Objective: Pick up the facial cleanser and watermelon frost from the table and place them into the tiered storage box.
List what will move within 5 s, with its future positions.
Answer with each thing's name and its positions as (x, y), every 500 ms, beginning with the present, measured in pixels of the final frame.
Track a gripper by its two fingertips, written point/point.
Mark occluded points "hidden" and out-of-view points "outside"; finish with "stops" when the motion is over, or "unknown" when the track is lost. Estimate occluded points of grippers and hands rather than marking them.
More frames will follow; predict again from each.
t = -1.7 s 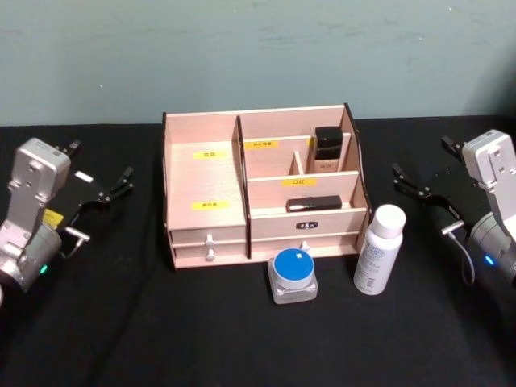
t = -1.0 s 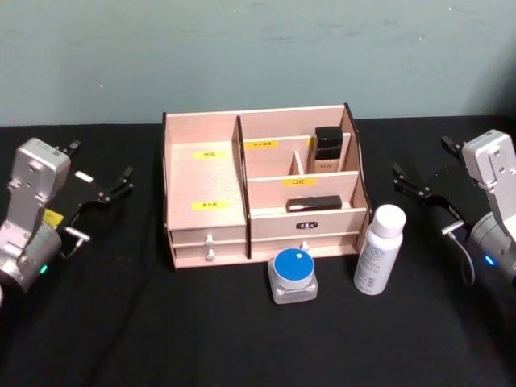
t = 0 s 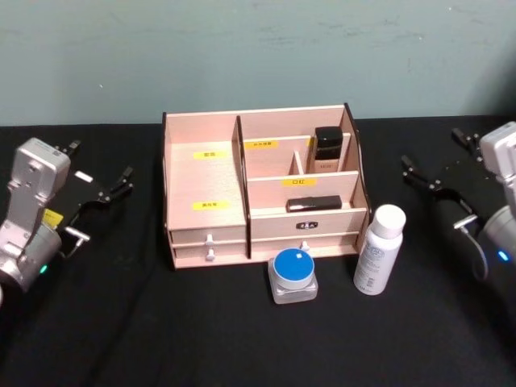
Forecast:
white facial cleanser bottle: (380, 250) (380, 250) (380, 250) (380, 250) (380, 250) (380, 250) (380, 250) (380, 250) (378, 251) (378, 251) (371, 237)
robot's right gripper: (408, 160)/(456, 133) (429, 150)/(482, 116) (422, 218)/(472, 174) (400, 273)/(443, 231) (394, 275)/(435, 237) (378, 264)/(418, 229) (362, 256)/(400, 223) (355, 255)/(392, 222) (359, 250)/(387, 225) (362, 247)/(384, 227) (361, 241)/(384, 221)

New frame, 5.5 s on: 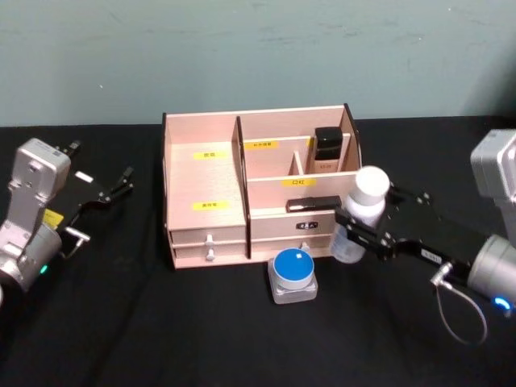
white facial cleanser bottle: (360, 215) (319, 175) (295, 144) (292, 129) (285, 127) (281, 129) (281, 140) (283, 151) (281, 152) (277, 150) (277, 150)
robot's right gripper: (342, 214)/(366, 190) (295, 163)/(319, 138) (276, 140)/(301, 117) (274, 125)/(298, 104) (267, 122)/(290, 101) (265, 126)/(288, 106) (264, 138)/(287, 119) (268, 151)/(290, 134) (268, 151)/(290, 134) (262, 157)/(297, 128) (275, 142)/(313, 109)

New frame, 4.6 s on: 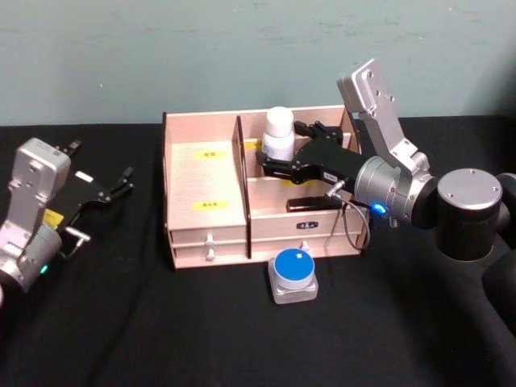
robot's right gripper: (261, 157)/(298, 128) (281, 141)/(319, 108) (293, 201)/(335, 163) (307, 277)/(349, 236) (309, 301)/(350, 263) (293, 301)/(333, 265) (279, 294)/(319, 259) (277, 290)/(317, 256) (277, 286)/(316, 252) (275, 285)/(314, 250) (279, 281)/(310, 254)

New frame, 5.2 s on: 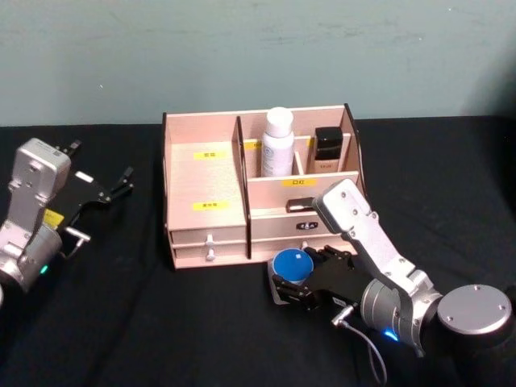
clear jar with blue lid: (292, 277) (292, 277) (292, 276) (291, 274) (281, 270) (265, 255) (242, 230) (222, 203) (210, 186) (207, 181) (207, 183)
robot's right gripper: (280, 280)/(309, 255) (280, 280)/(309, 255) (280, 280)/(309, 255) (281, 277)/(310, 253) (272, 273)/(300, 247) (256, 258)/(286, 229) (230, 234)/(260, 206) (207, 207)/(237, 180) (197, 186)/(227, 161) (196, 180)/(226, 156) (195, 185)/(225, 162)

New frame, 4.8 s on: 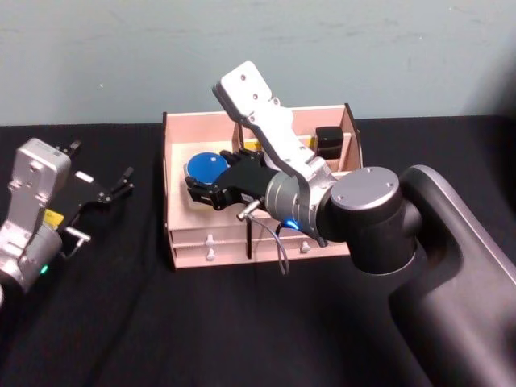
robot's right gripper: (194, 182)/(224, 158) (195, 187)/(225, 164) (193, 189)/(231, 159) (193, 163)/(238, 130) (261, 127)/(314, 96) (365, 124)/(424, 103) (376, 168)/(430, 151) (372, 187)/(423, 170) (372, 185)/(424, 168) (377, 172)/(430, 156) (392, 172)/(445, 159)

